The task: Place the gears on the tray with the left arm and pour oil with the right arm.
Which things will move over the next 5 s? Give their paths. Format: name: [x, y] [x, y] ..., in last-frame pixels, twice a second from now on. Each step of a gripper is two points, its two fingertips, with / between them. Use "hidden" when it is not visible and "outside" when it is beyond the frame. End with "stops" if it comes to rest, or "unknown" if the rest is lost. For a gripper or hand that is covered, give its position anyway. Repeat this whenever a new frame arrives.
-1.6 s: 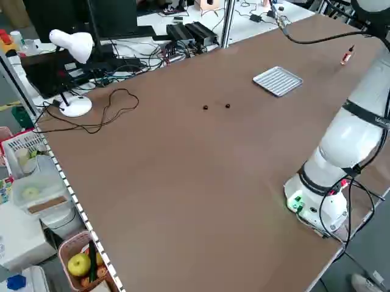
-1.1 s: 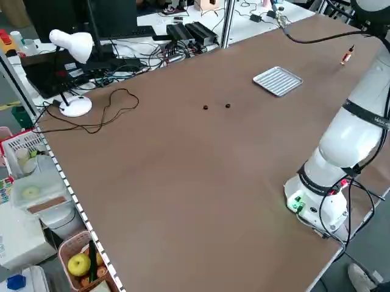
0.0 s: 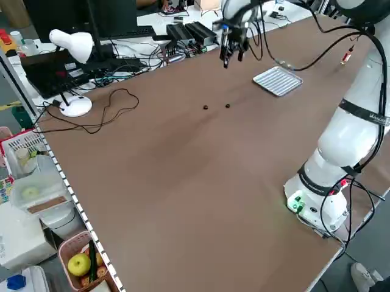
small black gear: [228, 106] [228, 106] [228, 106] [228, 106] [228, 106] [227, 106] [230, 86] [264, 76] [273, 75] [276, 78] [278, 79]
left gripper: [225, 68]/[240, 60] [226, 84]/[239, 77] [227, 100]/[238, 94] [227, 107]/[235, 102] [226, 107]/[232, 104] [225, 108]/[229, 105] [229, 88]/[232, 86] [263, 76]/[265, 75] [272, 76]/[274, 75] [275, 79]/[278, 77] [268, 80]/[272, 78]

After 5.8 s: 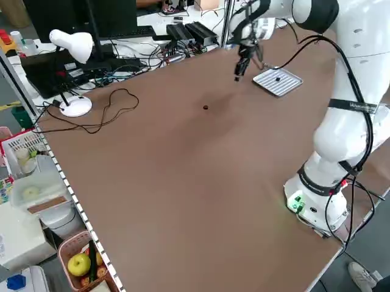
small black gear: [205, 108] [205, 108] [205, 108] [205, 108] [205, 106] [204, 103] [228, 82] [254, 64] [267, 73] [274, 79] [274, 79]
small oil bottle with red label: hidden hidden [339, 49] hidden hidden hidden hidden [312, 46] [312, 49] [311, 51] [307, 52]
left gripper: [236, 81]/[239, 78] [222, 93]/[228, 88] [208, 104]/[217, 98] [203, 110]/[211, 104] [202, 108]/[208, 104] [202, 104]/[206, 102] [226, 84]/[229, 82] [253, 66]/[256, 64] [265, 74]/[269, 73] [267, 74]/[271, 71] [253, 59]/[258, 55]
right gripper: [343, 55]/[349, 58] [340, 53]/[346, 56] [336, 51]/[343, 54] [333, 48]/[339, 51] [328, 46]/[334, 49] [322, 45]/[328, 48] [314, 46]/[320, 48] [307, 47]/[313, 50] [308, 50]/[314, 53] [307, 53]/[313, 55] [302, 55]/[308, 57]

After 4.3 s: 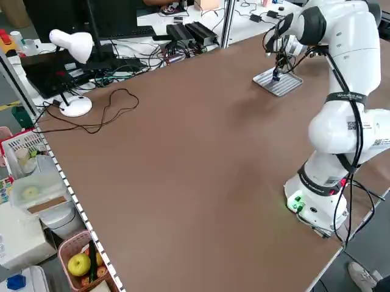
small oil bottle with red label: [313, 50] [309, 51] [304, 52] [300, 53] [296, 59] [294, 62] [292, 63] [291, 64] [292, 69] stops
left gripper: [273, 80]/[276, 78] [259, 65]/[263, 61] [245, 50]/[250, 45] [230, 36]/[237, 28] [217, 26]/[229, 19] [213, 21]/[228, 15] [214, 20]/[231, 14] [216, 18]/[235, 12] [213, 18]/[232, 13] [213, 16]/[232, 11] [214, 11]/[233, 6]
right gripper: [308, 52]/[314, 55] [304, 54]/[310, 56] [300, 56]/[306, 58] [296, 58]/[302, 60] [291, 65]/[297, 66] [289, 68]/[295, 69] [289, 70]/[294, 71] [289, 71]/[294, 72] [291, 76]/[296, 73] [291, 76]/[296, 72] [292, 74]/[296, 69]

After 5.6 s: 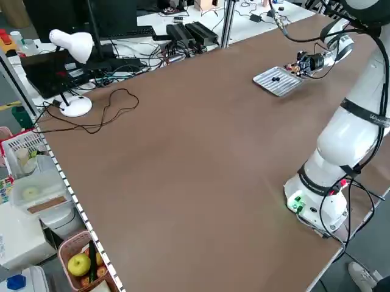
small oil bottle with red label: [293, 68] [293, 67] [292, 65] [292, 61] [291, 57] [292, 56] [296, 55] [301, 55] [310, 53] [324, 51] [337, 50]
left gripper: [215, 5]/[234, 1] [214, 10]/[233, 5] [214, 14]/[233, 7] stops
right gripper: [292, 72]/[295, 66] [292, 70]/[295, 64] [291, 69]/[294, 63] [289, 66]/[293, 63] [287, 63]/[293, 62] [287, 61]/[292, 62] [290, 59]/[297, 61] [296, 58]/[302, 61] [304, 57]/[311, 59] [319, 54]/[325, 56] [331, 52]/[338, 54]

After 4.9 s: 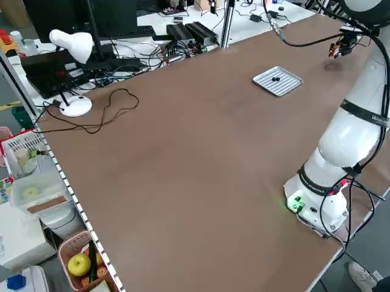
small oil bottle with red label: [336, 50] [341, 51] [344, 52] [344, 54] stops
left gripper: [213, 13]/[232, 7] [213, 13]/[232, 7] [212, 12]/[231, 6] [209, 10]/[228, 3] [209, 7]/[227, 1] [210, 6]/[229, 0] [212, 5]/[230, 0] [213, 5]/[231, 0] outside outside outside
right gripper: [330, 52]/[337, 54] [336, 52]/[343, 54] [339, 53]/[346, 55] [339, 55]/[346, 57] [338, 56]/[347, 59] [336, 56]/[348, 60] [335, 56]/[350, 60] [336, 54]/[351, 58] outside outside outside

